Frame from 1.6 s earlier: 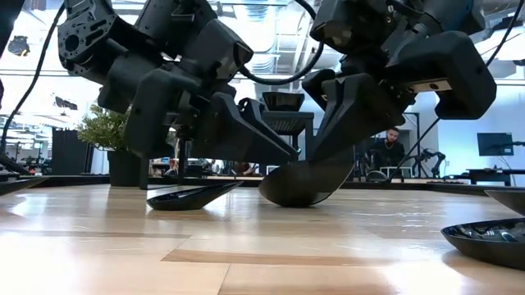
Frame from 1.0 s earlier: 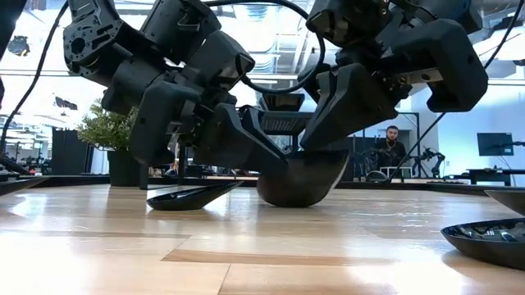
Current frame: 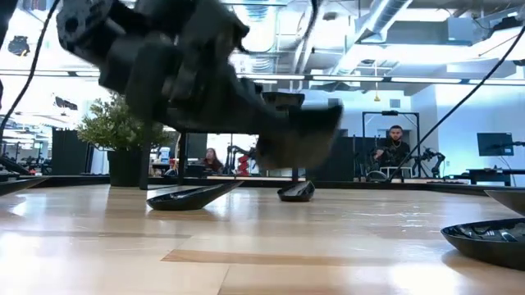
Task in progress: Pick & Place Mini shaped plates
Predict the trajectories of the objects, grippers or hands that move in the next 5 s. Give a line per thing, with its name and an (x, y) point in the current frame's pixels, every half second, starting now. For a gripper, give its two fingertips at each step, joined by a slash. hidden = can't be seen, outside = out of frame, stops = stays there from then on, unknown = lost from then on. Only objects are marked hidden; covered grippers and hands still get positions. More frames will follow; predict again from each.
black teardrop mini plate: (299, 138) (237, 99) (183, 76) (177, 96) (176, 104) stops
robot's left gripper: (288, 124)/(287, 124) (227, 35)/(227, 35) (191, 77)/(191, 77) (191, 88)/(193, 90) (205, 70)/(209, 72) (211, 38)/(208, 34) (204, 55)/(201, 52) (205, 58)/(201, 55) (205, 57)/(202, 54) stops
robot's right gripper: outside outside/(318, 3) (307, 21)/(302, 26) (307, 21)/(302, 26) (307, 21)/(302, 26) (296, 10)/(293, 18) (319, 92)/(319, 98) (496, 138)/(496, 145) outside outside outside

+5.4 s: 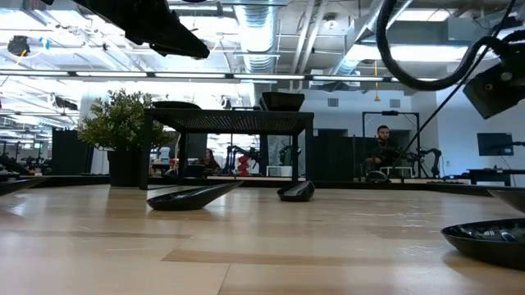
black teardrop mini plate: (518, 202) (523, 199) (376, 140) (258, 92) (256, 88) (239, 79) (231, 69) (224, 70) (208, 90) (189, 77) (180, 75)
robot's left gripper: (207, 54)/(204, 50) (208, 51)/(206, 48) (206, 5)/outside (217, 67)/(198, 63) (223, 49)/(208, 44) (219, 48)/(208, 44) (207, 39)/(205, 39) (202, 50)/(202, 50) (189, 63)/(187, 62) (173, 90)/(172, 90) (180, 47)/(180, 47)
robot's right gripper: outside outside (403, 113)/(403, 113) (280, 90)/(280, 91) (285, 81)/(285, 81) (259, 69)/(259, 69) (241, 52)/(240, 56) (233, 55)/(232, 61) stops

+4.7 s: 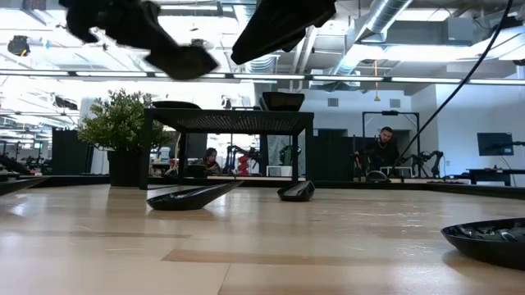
black teardrop mini plate: (182, 62) (178, 83) (176, 99) (180, 100) (180, 101) (177, 103) hidden hidden hidden (176, 104) (176, 104)
black spoon-shaped dish: (193, 197) (193, 197) (193, 197) (193, 197) (193, 197) (193, 197) (191, 197) (188, 197) (186, 196) (171, 140) (217, 61)
robot's left gripper: (183, 55)/(183, 55) (180, 65)/(180, 66) (183, 96)/(184, 98) (191, 81)/(192, 87) (192, 82)/(193, 87) (194, 42)/(186, 34) (190, 134)/(181, 129) (191, 198)/(183, 197) (191, 195)/(191, 195) (199, 141)/(199, 141) (218, 61)/(218, 61)
robot's right gripper: (236, 51)/(235, 58) (235, 54)/(233, 60) (235, 55)/(234, 61) (235, 55)/(234, 61) (235, 55)/(234, 61) (235, 54)/(234, 60) (235, 57)/(234, 63) (239, 60)/(238, 66) (239, 61)/(238, 66) (241, 62)/(240, 68) (242, 65)/(240, 70)

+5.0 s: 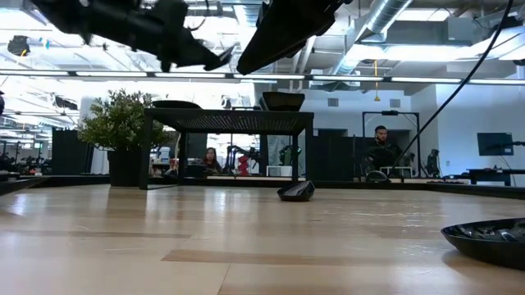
black spoon-shaped dish: (217, 61) (226, 89) (231, 106) hidden hidden hidden hidden hidden hidden hidden hidden
black spoon-shaped dish: (8, 188) (8, 188) (8, 188) (8, 188) (8, 188) (8, 188) (8, 188) (8, 188) (10, 196) (93, 152) (202, 84)
robot's left gripper: (218, 61)/(218, 61) (226, 105)/(226, 105) (228, 110)/(229, 110) (231, 85)/(234, 84) (175, 56)/(171, 50) (64, 132)/(57, 129) outside outside outside (93, 167)/(93, 166) (217, 59)/(217, 59)
robot's right gripper: (242, 65)/(240, 70) (242, 71)/(241, 75) (243, 69)/(241, 74) (243, 70)/(241, 74) (242, 72)/(241, 77) (240, 77)/(238, 80) (236, 98)/(236, 99) (237, 104)/(238, 104) (237, 101)/(236, 102) (234, 99)/(234, 100) (295, 123)/(294, 125)

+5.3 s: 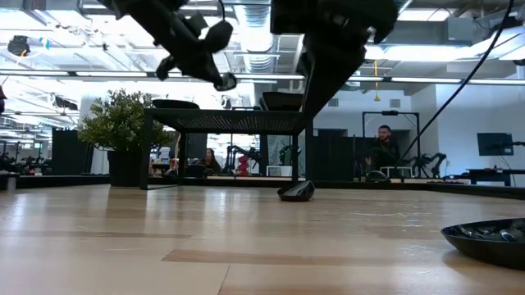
black spoon-shaped dish: (226, 82) (231, 93) (227, 105) hidden hidden hidden hidden hidden hidden hidden hidden
robot's left gripper: (220, 82)/(220, 82) (226, 95)/(226, 95) (223, 101)/(224, 101) (232, 107)/(233, 106) (251, 39)/(251, 38) (113, 91)/(102, 82) (46, 112)/outside (9, 191)/outside outside outside (75, 68)/(74, 67)
robot's right gripper: (305, 117)/(303, 120) (326, 67)/(325, 67) (330, 52)/(330, 55) (331, 55)/(331, 57) (331, 55)/(331, 57) (332, 63)/(332, 65) (323, 54)/(324, 57) (319, 53)/(319, 55) (309, 61)/(309, 62) (307, 62)/(307, 63) (301, 55)/(302, 56)

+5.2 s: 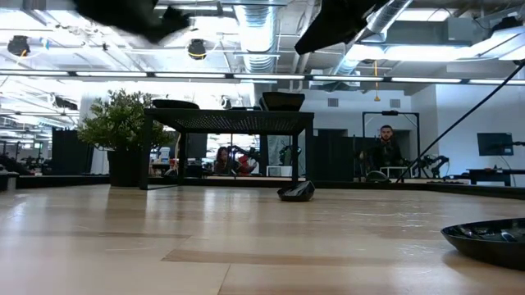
black spoon-shaped dish: (168, 25) (212, 37) (225, 64) (230, 71) (231, 68) (232, 66) (235, 65) (237, 64) (237, 51) (237, 37) (237, 31)
robot's left gripper: (153, 37)/(153, 36) (211, 59)/(211, 59) (217, 67)/(217, 67) (217, 60)/(217, 60) (218, 58)/(218, 58) (219, 54)/(219, 54) (225, 50)/(224, 50) (228, 41)/(229, 42) (221, 45)/(224, 43) (227, 31)/(230, 28) (225, 34)/(229, 31)
robot's right gripper: (296, 49)/(297, 51) (272, 61)/(274, 62) (246, 59)/(250, 61) (245, 63)/(251, 66) (238, 62)/(243, 65) (240, 64)/(240, 65) (240, 65)/(241, 65) (245, 66)/(246, 67) (247, 44)/(249, 45) (245, 33)/(247, 35) (245, 34)/(246, 35)

